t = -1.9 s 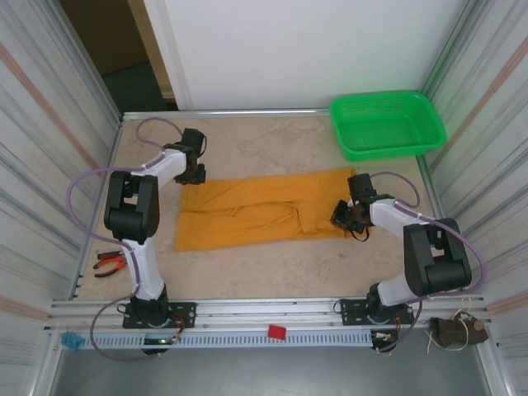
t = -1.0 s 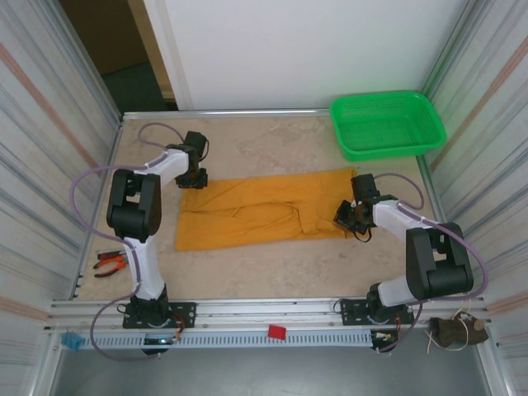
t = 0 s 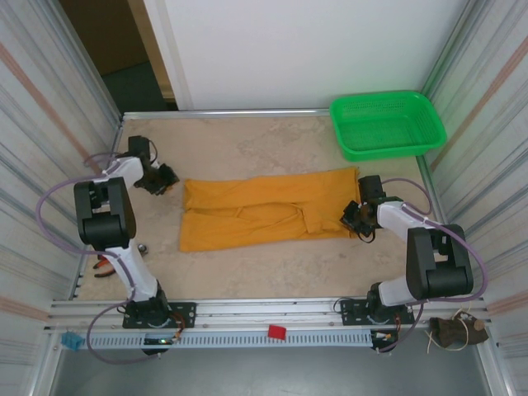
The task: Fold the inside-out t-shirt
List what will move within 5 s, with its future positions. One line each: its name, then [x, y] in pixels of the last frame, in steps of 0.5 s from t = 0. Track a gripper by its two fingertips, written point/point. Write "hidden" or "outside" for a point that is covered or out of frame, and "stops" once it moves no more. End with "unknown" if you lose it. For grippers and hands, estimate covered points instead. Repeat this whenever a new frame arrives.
robot's left gripper: [173, 186]/[177, 183] [194, 186]/[203, 184] [189, 198]/[190, 198] [174, 211]/[177, 207] [196, 176]/[201, 171] [193, 197]/[198, 192] [204, 179]/[210, 176] [206, 200]/[212, 196] [207, 198]/[213, 194] [199, 192]/[205, 188] [200, 208]/[206, 204]
robot's right gripper: [345, 222]/[348, 224] [345, 222]/[348, 224] [345, 222]/[349, 224] [348, 222]/[351, 224] [348, 222]/[351, 225] [355, 202]/[361, 206] [354, 194]/[368, 204] [345, 191]/[362, 199] [347, 195]/[355, 198] [350, 199]/[350, 199] [353, 191]/[353, 191]

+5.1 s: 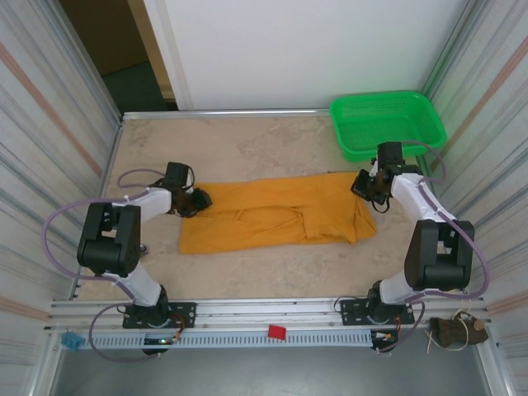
orange t-shirt: [277, 211] [278, 214] [279, 216] [269, 218] [255, 219] [250, 220] stops
robot's left gripper: [204, 208]/[210, 204] [222, 209]/[228, 206] [215, 209]/[221, 206] [215, 207]/[221, 203] [215, 206]/[221, 203] [212, 207]/[219, 203] [212, 197]/[220, 194] [222, 202]/[232, 204] [241, 200]/[244, 202] [234, 217]/[235, 218] [220, 216]/[232, 224]
robot's right gripper: [356, 192]/[356, 192] [368, 187]/[368, 187] [344, 178]/[344, 178] [290, 178]/[290, 178] [239, 181]/[239, 181] [225, 187]/[225, 187] [238, 174]/[238, 174] [239, 176]/[239, 176] [239, 177]/[239, 177] [236, 180]/[236, 180] [239, 187]/[239, 187]

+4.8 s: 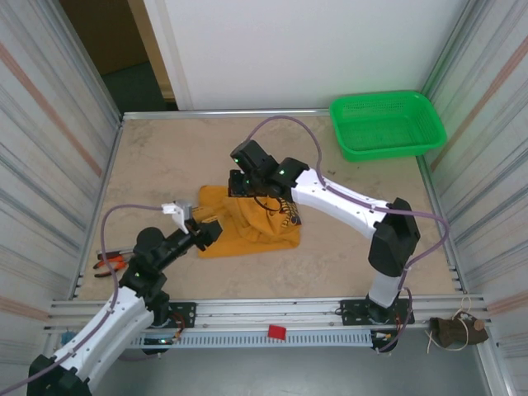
orange t-shirt: [249, 221] [250, 220] [250, 220] [249, 221] [246, 222] [243, 223] [240, 224] stops
robot's left gripper: [213, 210]/[224, 217] [229, 210]/[242, 223] [240, 186]/[249, 202] [251, 210]/[255, 220] [243, 221]/[243, 221] [222, 231]/[226, 231] [192, 221]/[206, 217] [212, 215]/[224, 209] [216, 222]/[227, 216] [209, 198]/[209, 198] [198, 193]/[202, 186]
robot's right gripper: [233, 186]/[233, 186] [245, 182]/[245, 182] [247, 186]/[247, 186] [248, 182]/[248, 182] [237, 186]/[237, 186] [219, 197]/[219, 197] [214, 193]/[230, 192] [256, 229]/[273, 224] [252, 240]/[264, 236] [264, 235]/[264, 235] [258, 237]/[265, 234]

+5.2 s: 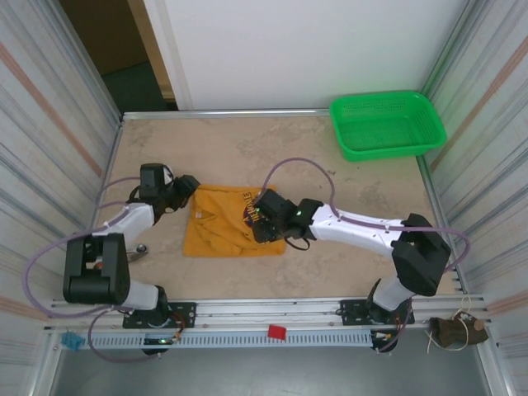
robot's left gripper: [194, 191]/[199, 184] [199, 218]/[207, 212] [209, 229]/[219, 225] [220, 221]/[220, 221] [209, 243]/[213, 241] [209, 225]/[217, 220] [225, 214]/[227, 213] [212, 185]/[212, 185] [207, 179]/[213, 175] [226, 222]/[235, 221] [222, 223]/[232, 223]
robot's right gripper: [259, 231]/[273, 227] [275, 208]/[290, 209] [273, 220]/[285, 222] [293, 218]/[293, 218] [300, 216]/[309, 219] [285, 227]/[299, 229] [288, 247]/[292, 247] [293, 247]/[293, 247] [293, 246]/[293, 246] [290, 214]/[304, 217] [279, 203]/[292, 206]

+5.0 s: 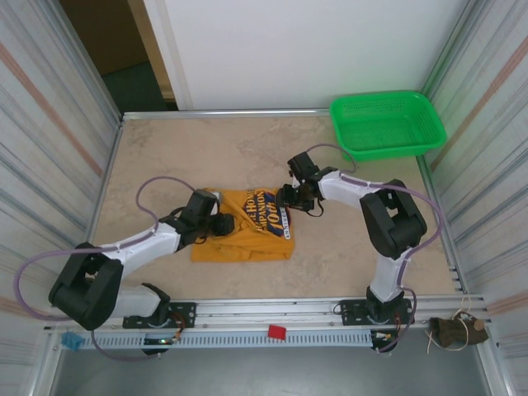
orange t-shirt: [243, 225] [249, 222] [257, 219] [257, 219] [261, 218] [260, 218] [260, 217] [264, 218] [278, 213] stops
robot's left gripper: [222, 224]/[232, 223] [228, 224]/[228, 224] [226, 214]/[238, 215] [244, 216]/[244, 216] [232, 221]/[232, 221] [215, 240]/[215, 240] [202, 254]/[207, 251] [227, 233]/[235, 230] [243, 209]/[250, 205] [239, 172]/[248, 170] [255, 222]/[263, 220]
robot's right gripper: [279, 204]/[292, 206] [294, 202]/[294, 202] [302, 202]/[302, 202] [303, 201]/[303, 201] [307, 202]/[307, 202] [309, 202]/[309, 202] [309, 202]/[309, 202] [313, 207]/[313, 207] [320, 237]/[320, 237] [316, 223]/[323, 226] [306, 221]/[308, 221]

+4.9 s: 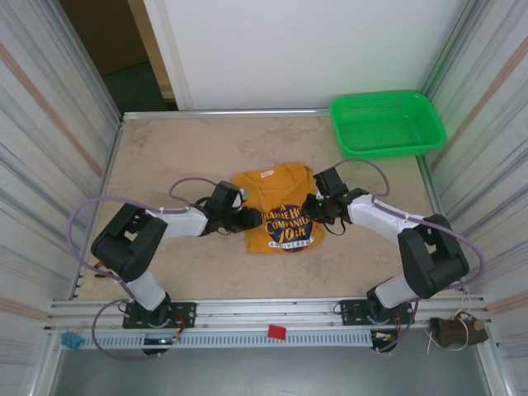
orange t-shirt: [280, 208] [282, 218] [282, 218] [282, 218] [283, 218] [283, 218] [283, 218] [290, 225] [286, 219] [280, 209] [274, 199]
robot's left gripper: [254, 224]/[262, 222] [248, 225]/[256, 223] [244, 171]/[254, 169] [247, 182]/[258, 181] [257, 185]/[268, 185] [249, 172]/[262, 173] [252, 181]/[266, 183] [270, 189]/[271, 190] [247, 140]/[247, 140] [245, 147]/[245, 147] [244, 189]/[245, 189]
robot's right gripper: [304, 212]/[307, 213] [306, 240]/[312, 242] [312, 174]/[331, 181] [307, 188]/[326, 194] [305, 187]/[320, 192] [305, 187]/[320, 192] [305, 187]/[320, 192] [305, 189]/[306, 190] [301, 143]/[301, 143] [305, 156]/[305, 156] [303, 186]/[304, 186]

